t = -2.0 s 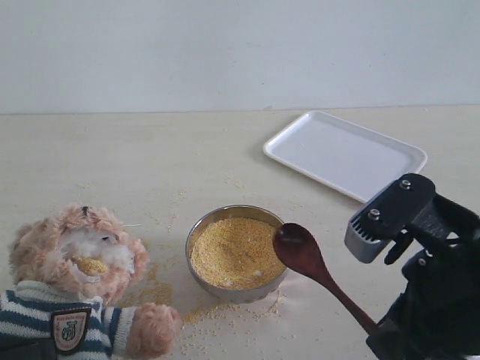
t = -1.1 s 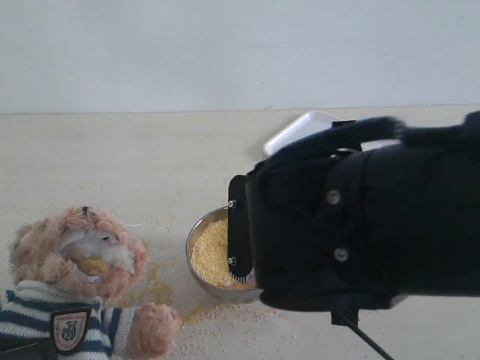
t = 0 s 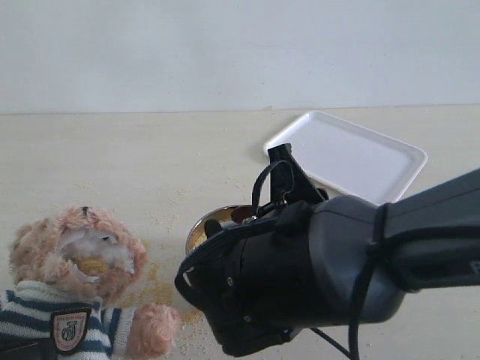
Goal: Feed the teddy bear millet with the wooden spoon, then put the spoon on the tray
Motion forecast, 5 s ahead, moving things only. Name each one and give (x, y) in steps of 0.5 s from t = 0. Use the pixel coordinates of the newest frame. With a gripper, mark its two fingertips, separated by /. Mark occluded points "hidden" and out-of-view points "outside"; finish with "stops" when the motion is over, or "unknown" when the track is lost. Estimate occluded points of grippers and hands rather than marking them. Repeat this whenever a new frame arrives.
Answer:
dark wooden spoon: (276, 206) (283, 202) hidden hidden hidden hidden (277, 281) (258, 269) (273, 259) (327, 282) (369, 306)
robot's right gripper: (327, 217)/(322, 205) (332, 218)/(329, 207) (325, 237)/(321, 224) (329, 251)/(325, 238) (312, 266)/(309, 253) (301, 289)/(300, 277) (309, 297)/(309, 288) (281, 280)/(282, 272) (289, 269)/(292, 262) (360, 358)/(366, 354) outside

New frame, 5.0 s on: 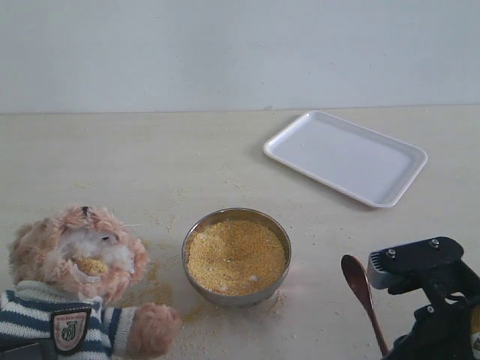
dark wooden spoon: (369, 306) (347, 311) (359, 309) (359, 312) (354, 312) (345, 301) (347, 288) hidden hidden hidden hidden
robot's right gripper: outside outside outside outside outside outside (404, 333)/(417, 324) (397, 233)/(404, 216) (330, 248)/(330, 231) (325, 238)/(324, 223) (327, 245)/(325, 229)

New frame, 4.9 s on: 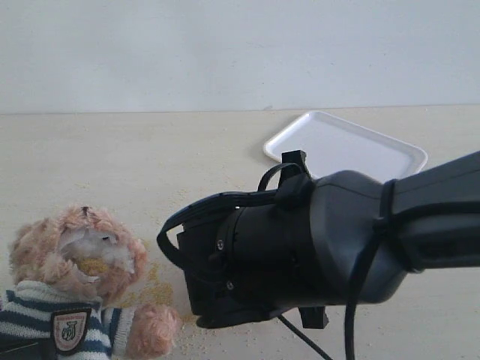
dark wooden spoon: hidden hidden hidden hidden (271, 274) (270, 281) (269, 286) (274, 291) (268, 282) (244, 272) (202, 272)
robot's right gripper: (327, 242)/(325, 227) (330, 256)/(328, 240) (326, 270)/(324, 255) (323, 278)/(322, 262) (311, 295)/(311, 278) (307, 305)/(308, 288) (307, 318)/(309, 300) (310, 325)/(314, 308) (307, 311)/(312, 294) (290, 314)/(299, 301) (259, 333)/(269, 319)

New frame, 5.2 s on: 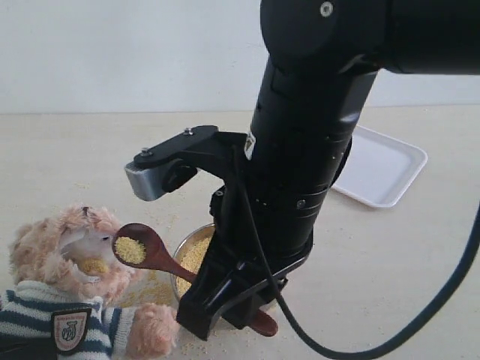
dark wooden spoon: (184, 274) (167, 274) (138, 268) (145, 256) (156, 259) hidden hidden hidden (378, 171) (374, 166) (364, 160)
robot's right gripper: (226, 330)/(236, 315) (214, 333)/(224, 315) (173, 311)/(183, 295) (200, 289)/(205, 270) (205, 285)/(208, 265) (194, 269)/(196, 250) (193, 267)/(196, 248) (281, 260)/(291, 244) (378, 250)/(392, 245) (372, 207)/(385, 206) (372, 168)/(384, 169)

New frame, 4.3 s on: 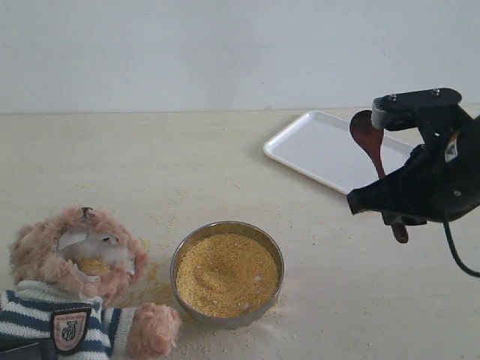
dark wooden spoon: (378, 168) (368, 162) (357, 156) (347, 150) stops
robot's right gripper: (384, 220)/(398, 218) (373, 175)/(385, 176) (353, 164)/(364, 164) (345, 176)/(354, 176) (345, 150)/(361, 149) (401, 169)/(402, 169) (450, 193)/(452, 193) (447, 198)/(449, 197) (444, 239)/(445, 238) stops

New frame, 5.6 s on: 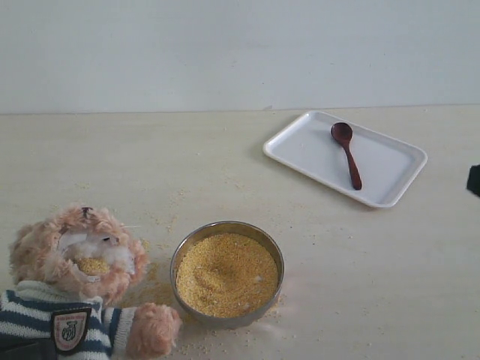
teddy bear in striped sweater: (78, 296) (78, 296) (78, 296) (78, 296) (72, 292) (64, 286) (56, 280) (56, 286) (63, 294) (63, 294) (64, 290)
robot's left gripper: outside/(55, 349) outside/(55, 349) outside/(55, 349) outside/(55, 349) outside/(55, 349) outside/(55, 349) (22, 337)/(40, 325) (15, 324)/(36, 312) (35, 336)/(57, 328) (9, 324)/(57, 309) outside/(40, 260)
robot's right gripper: (471, 180)/(473, 180) outside outside outside outside outside outside outside stops

